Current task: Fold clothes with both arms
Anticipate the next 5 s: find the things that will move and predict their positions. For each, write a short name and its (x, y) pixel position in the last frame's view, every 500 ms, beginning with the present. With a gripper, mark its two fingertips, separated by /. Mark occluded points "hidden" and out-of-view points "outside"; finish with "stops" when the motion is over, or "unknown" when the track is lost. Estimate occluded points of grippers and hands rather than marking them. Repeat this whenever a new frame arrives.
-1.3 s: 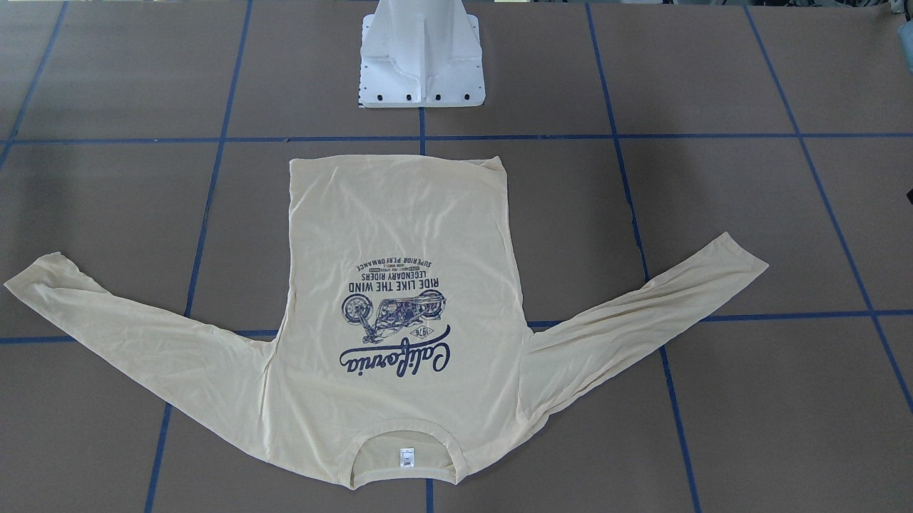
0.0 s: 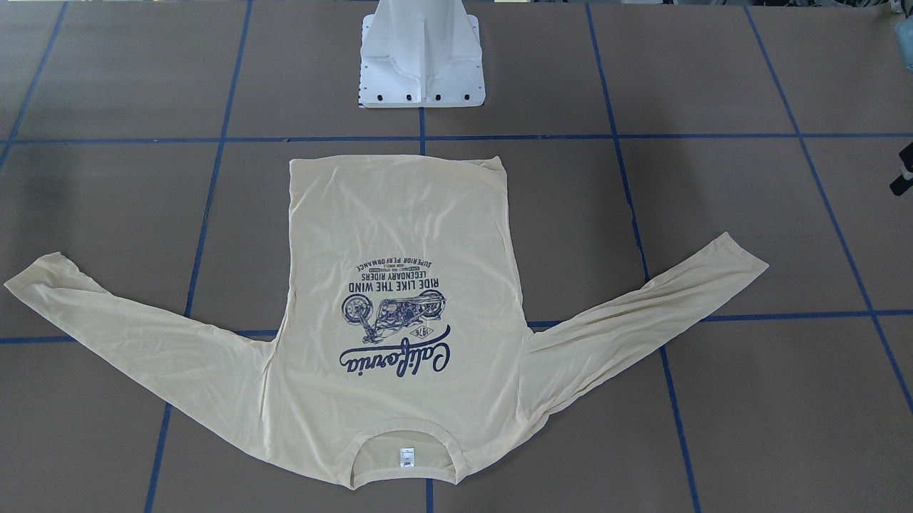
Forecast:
robot's right gripper: outside outside outside (18, 269)/outside (27, 279)/outside (27, 282)/outside (23, 283)/(2, 285) (21, 287)/(21, 287) (52, 282)/(51, 282) (121, 300)/(121, 300) (211, 308)/(211, 308)

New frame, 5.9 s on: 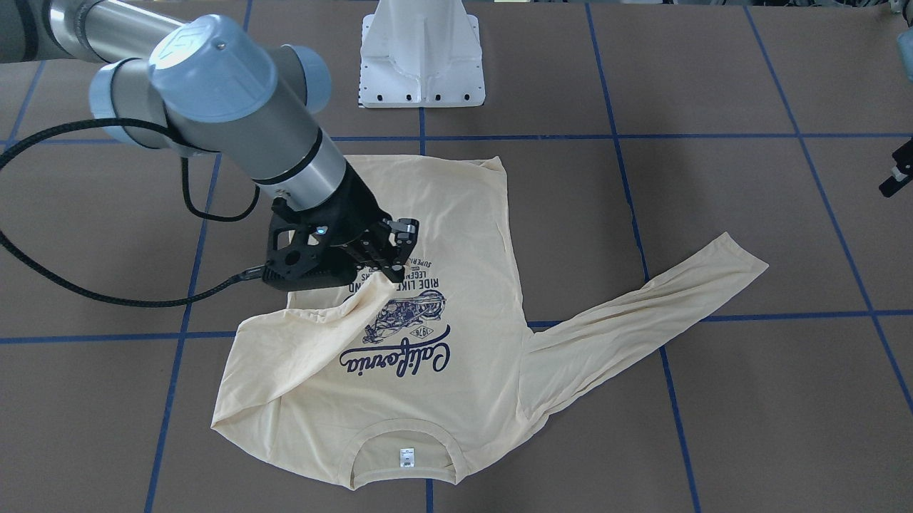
robot's left gripper: outside/(885, 195) outside/(887, 199) outside/(888, 205) outside/(888, 204) outside/(884, 206) (883, 247)/(832, 231) (811, 267)/(765, 250) (785, 269)/(746, 254) (774, 269)/(752, 261) (770, 274)/(753, 267) (759, 270)/(759, 270)
robot's right gripper: (399, 278)/(399, 278) (461, 253)/(461, 254) (489, 244)/(489, 245) (508, 264)/(507, 264) (543, 257)/(494, 263) (439, 276)/(382, 277) (264, 284)/(215, 281) (198, 291)/(152, 288) stops

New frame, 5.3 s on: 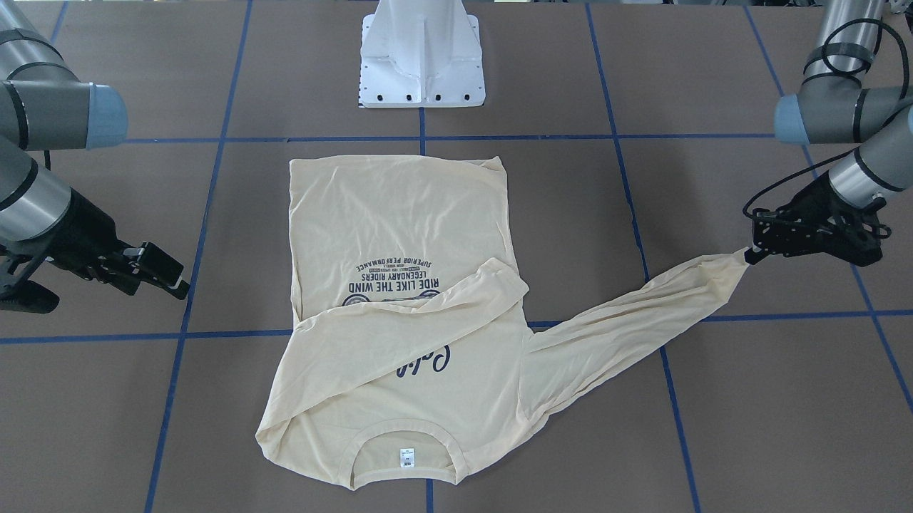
cream long-sleeve shirt: (428, 328) (421, 329) (413, 330) (408, 330) (404, 330) stops
robot's left gripper: (749, 262)/(748, 262) (689, 265)/(689, 265) (557, 269)/(557, 269) (442, 287)/(442, 287) (360, 293)/(360, 293) (331, 284)/(331, 284) (318, 284)/(317, 284) (300, 286)/(300, 286) (310, 295)/(305, 295) (351, 285)/(290, 278) (446, 245)/(389, 229)
robot's right gripper: (186, 293)/(139, 290) (123, 304)/(70, 301) (87, 308)/(31, 307) (67, 312)/(11, 311) (66, 313)/(9, 312) (67, 312)/(11, 310) (67, 310)/(11, 309) (67, 310)/(11, 309) (67, 311)/(11, 310) (81, 308)/(26, 306) (180, 270)/(134, 258)

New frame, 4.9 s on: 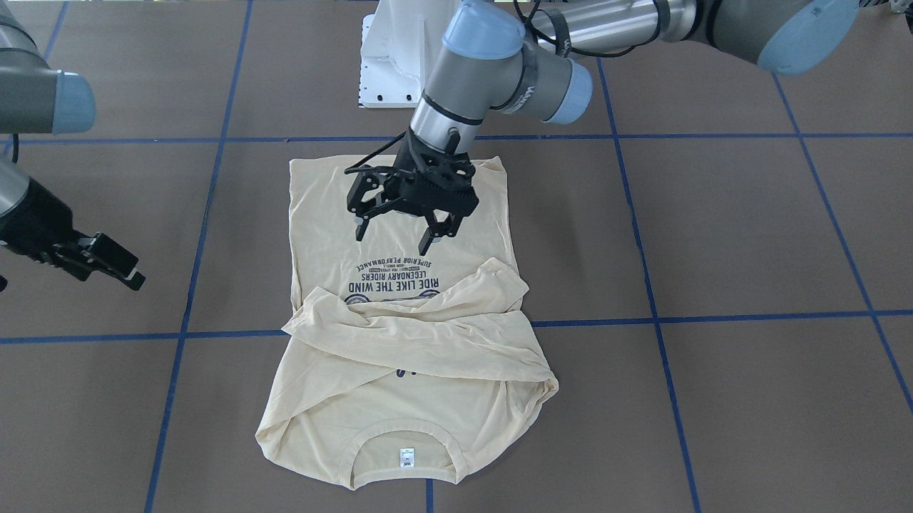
cream long-sleeve shirt: (399, 329) (399, 329) (399, 329) (399, 329) (399, 329) (399, 329) (399, 329) (396, 324) (391, 317) (386, 310) (385, 309)
robot's left gripper: (419, 253)/(361, 239) (525, 231)/(471, 210) (605, 213)/(553, 193) (611, 202)/(559, 183) (614, 201)/(563, 182) (617, 201)/(566, 183) (619, 202)/(568, 183) (618, 202)/(567, 184) (608, 197)/(559, 184) (580, 174)/(536, 169) (517, 137)/(482, 142)
robot's right gripper: (143, 284)/(95, 275) (260, 232)/(221, 217) (312, 194)/(277, 179) (311, 175)/(280, 161) (314, 172)/(284, 158) (312, 172)/(285, 160) (307, 172)/(292, 165) (297, 169)/(297, 169) (280, 156)/(280, 156) (269, 141)/(268, 141) (270, 139)/(269, 138)

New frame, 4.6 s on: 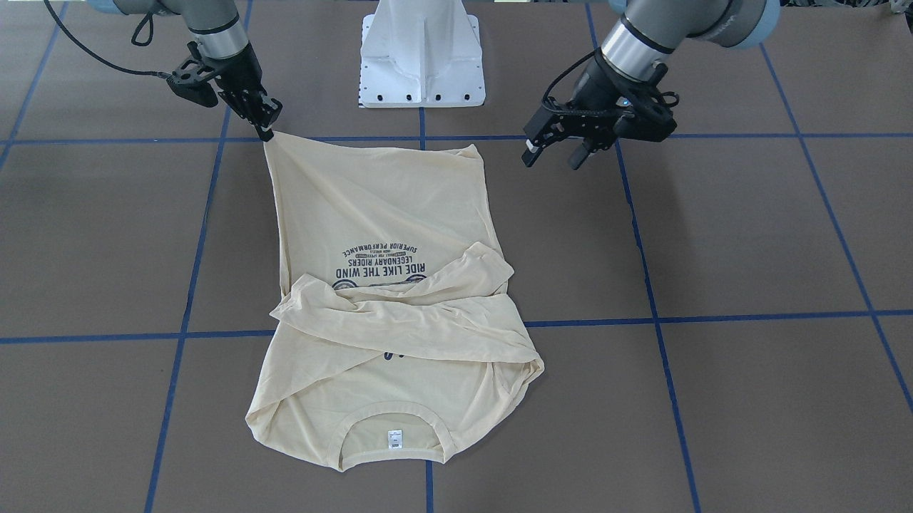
cream long-sleeve shirt: (385, 309) (385, 309) (385, 309) (384, 309) (383, 308) (383, 307) (383, 295) (383, 282) (384, 269) (382, 286) (381, 302)
robot's left gripper: (570, 168)/(527, 165) (512, 134)/(478, 140) (489, 131)/(461, 139) (484, 139)/(460, 146) (479, 144)/(457, 150) (468, 146)/(458, 149) (469, 140)/(468, 140) (493, 126)/(493, 126) (491, 106)/(490, 106) (485, 105)/(485, 105) (503, 180)/(503, 180)
robot's right gripper: (269, 140)/(269, 140) (270, 139)/(269, 138) (269, 139)/(268, 139) (264, 140)/(264, 140) (263, 140)/(263, 140) (263, 140)/(263, 140) (264, 139)/(264, 139) (269, 129)/(269, 129) (279, 106)/(278, 106) (271, 105)/(271, 105) (263, 176)/(263, 176)

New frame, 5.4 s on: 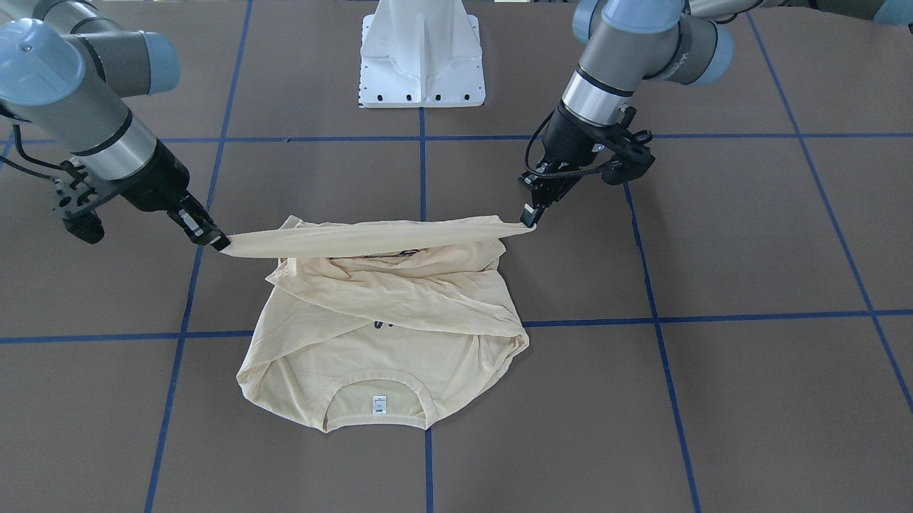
robot's left gripper: (526, 224)/(526, 224) (523, 271)/(523, 271) (522, 320)/(521, 321) (518, 352)/(518, 352) (522, 365)/(522, 366) (522, 366)/(522, 367) (527, 365)/(518, 372) (539, 368)/(520, 380) stops
robot's right gripper: (226, 245)/(226, 245) (224, 312)/(224, 312) (230, 350)/(229, 350) (239, 358)/(239, 358) (244, 364)/(244, 364) (250, 369)/(250, 369) (257, 382)/(247, 369) (260, 393)/(231, 355) (274, 300)/(245, 275) (293, 268)/(268, 249) (288, 264)/(271, 249)

